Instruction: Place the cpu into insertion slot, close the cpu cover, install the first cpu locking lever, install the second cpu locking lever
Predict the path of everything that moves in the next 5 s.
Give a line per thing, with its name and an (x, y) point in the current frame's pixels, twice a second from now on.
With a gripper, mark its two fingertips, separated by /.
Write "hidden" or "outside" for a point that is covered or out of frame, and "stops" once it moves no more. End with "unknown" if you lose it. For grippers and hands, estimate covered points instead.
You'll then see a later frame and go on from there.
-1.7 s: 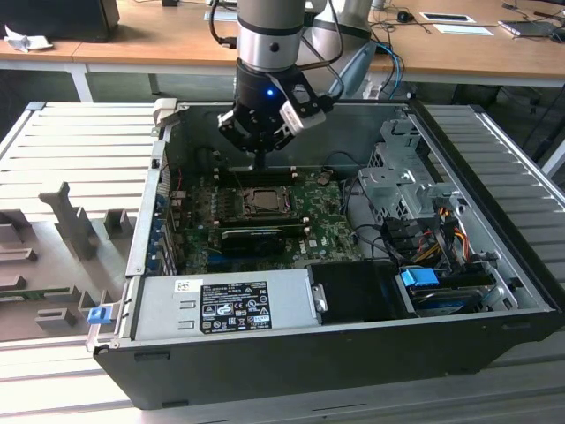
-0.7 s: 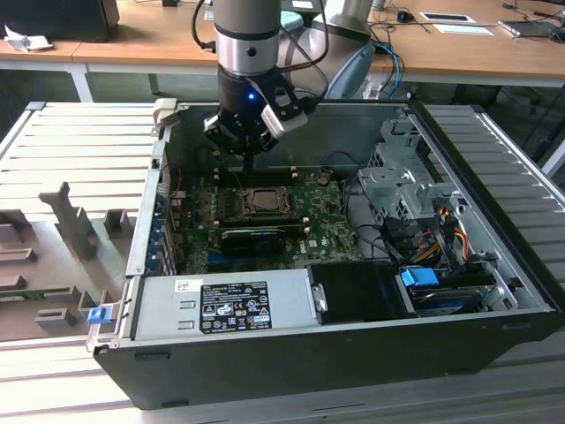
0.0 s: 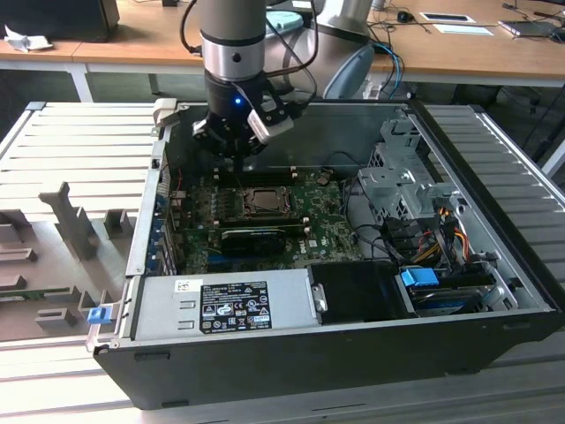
gripper: (237, 181)/(237, 181) (228, 183)/(228, 183) (224, 181)/(223, 181) (223, 178)/(222, 178) (222, 176)/(222, 176) (222, 174)/(222, 174) (223, 174)/(223, 174) (224, 174)/(224, 174) (225, 174)/(225, 174) stops

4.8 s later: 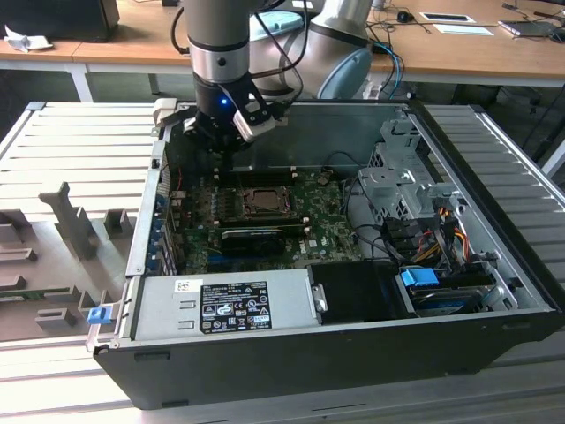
metal CPU locking lever: (239, 178) (245, 178) (251, 179) (258, 180) (261, 180) (261, 180) (261, 180) (262, 181) (263, 183) stops
gripper: (228, 174)/(228, 174) (234, 175)/(234, 175) (238, 175)/(237, 175) (245, 175)/(244, 175) (251, 175)/(251, 175) (258, 179)/(257, 179) (263, 183)/(262, 183) (264, 184)/(264, 184) (268, 185)/(268, 185) (271, 186)/(271, 186) (274, 187)/(273, 187)

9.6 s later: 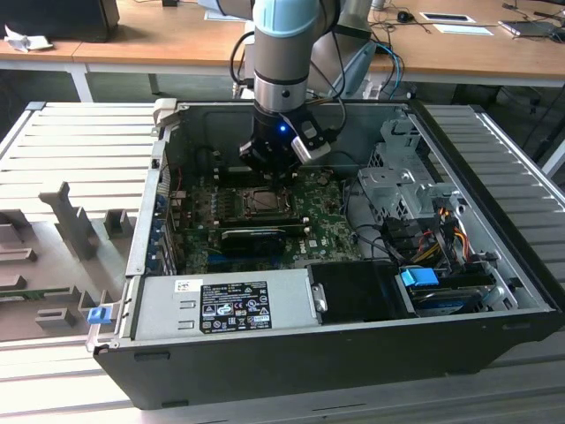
gripper: (276, 194)/(276, 194) (276, 196)/(276, 197) (276, 197)/(276, 197) (276, 198)/(276, 198) (276, 190)/(276, 191) (276, 183)/(276, 183) (276, 179)/(275, 179) (275, 176)/(275, 176) (274, 174)/(273, 174) (269, 175)/(269, 175) (269, 178)/(268, 178)

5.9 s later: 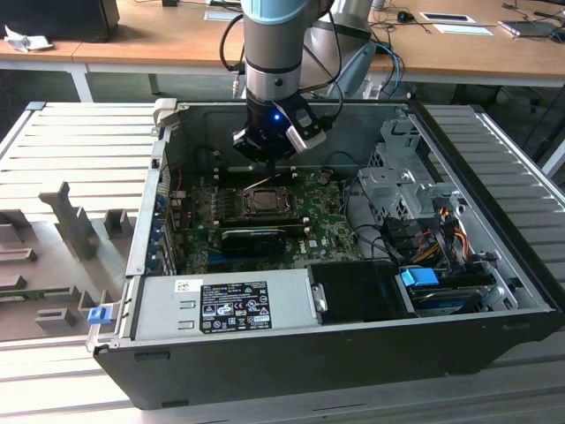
gripper: (272, 180)/(271, 180) (272, 183)/(271, 183) (273, 186)/(273, 186) (274, 187)/(274, 187) (275, 189)/(275, 189) (276, 192)/(275, 192) (276, 194)/(276, 194) (276, 194)/(276, 194) (276, 193)/(276, 193) (276, 187)/(276, 187) (276, 188)/(276, 188)

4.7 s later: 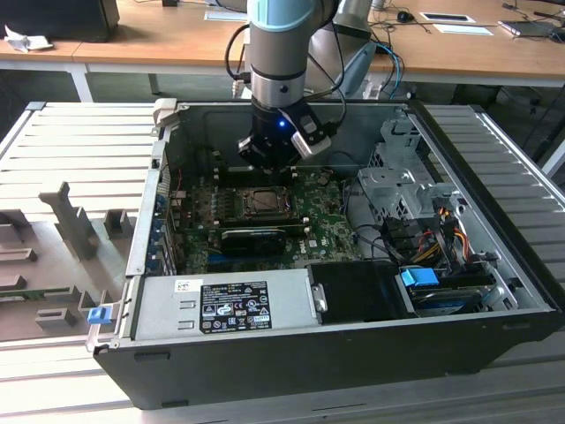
gripper: (276, 188)/(276, 188) (277, 189)/(276, 189) (277, 189)/(276, 189) (277, 191)/(277, 191) (277, 192)/(277, 192) (278, 189)/(277, 189) (278, 188)/(278, 188) (279, 192)/(278, 192) (279, 194)/(279, 194) (280, 192)/(279, 192) (281, 200)/(280, 200)

